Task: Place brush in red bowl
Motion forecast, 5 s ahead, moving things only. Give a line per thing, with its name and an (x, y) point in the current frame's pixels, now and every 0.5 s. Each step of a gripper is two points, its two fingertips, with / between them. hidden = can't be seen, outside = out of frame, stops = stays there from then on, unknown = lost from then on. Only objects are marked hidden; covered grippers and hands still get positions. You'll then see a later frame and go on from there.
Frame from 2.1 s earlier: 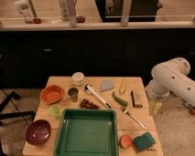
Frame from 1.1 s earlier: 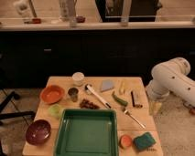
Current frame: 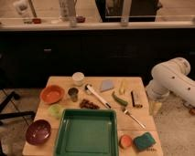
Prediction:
robot's right gripper: (151, 114)/(145, 92) (146, 112)/(140, 90) (133, 105)/(128, 84) (128, 105)/(123, 84) (128, 106)/(123, 84) (119, 105)/(115, 84) (114, 104)/(109, 84) (111, 101)/(108, 81) (107, 102)/(106, 84) (106, 103)/(104, 85) (105, 101)/(103, 84)

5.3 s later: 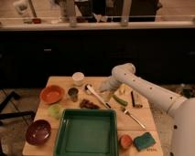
white dish brush: (97, 95) (97, 95) (97, 95) (97, 95) (97, 95) (97, 96) (97, 100) (98, 95) (96, 90) (88, 86) (86, 85)
robot's right gripper: (105, 101)/(103, 84) (103, 103)/(101, 86) (101, 105)/(98, 89) (101, 107)/(98, 92) (100, 108)/(97, 94) (99, 104)/(97, 99) (98, 102)/(98, 101) (101, 98)/(101, 97) (99, 92)/(99, 91) (91, 87)/(91, 86) (89, 87)/(89, 86)

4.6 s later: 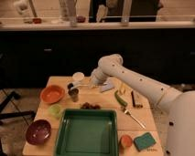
white dish brush: (86, 85) (87, 85) (84, 84) (77, 81) (67, 81) (61, 82) (57, 85) (54, 87) (53, 89) (53, 89) (52, 91)
robot's right gripper: (89, 87)/(89, 86) (90, 87)/(89, 86) (87, 85)/(87, 84) (80, 81)/(80, 80) (70, 80)/(69, 79) (65, 81)/(64, 80) (60, 84)/(60, 83) (57, 88)/(56, 87) (56, 90)/(56, 89) (57, 90)/(56, 90) (56, 92)/(55, 91)

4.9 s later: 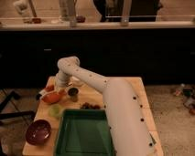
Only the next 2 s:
white dish brush: (52, 91) (51, 90) (50, 90) (48, 91) (48, 91)
robot's right gripper: (56, 92)/(55, 91) (55, 91)/(54, 90) (53, 91)/(52, 90) stops

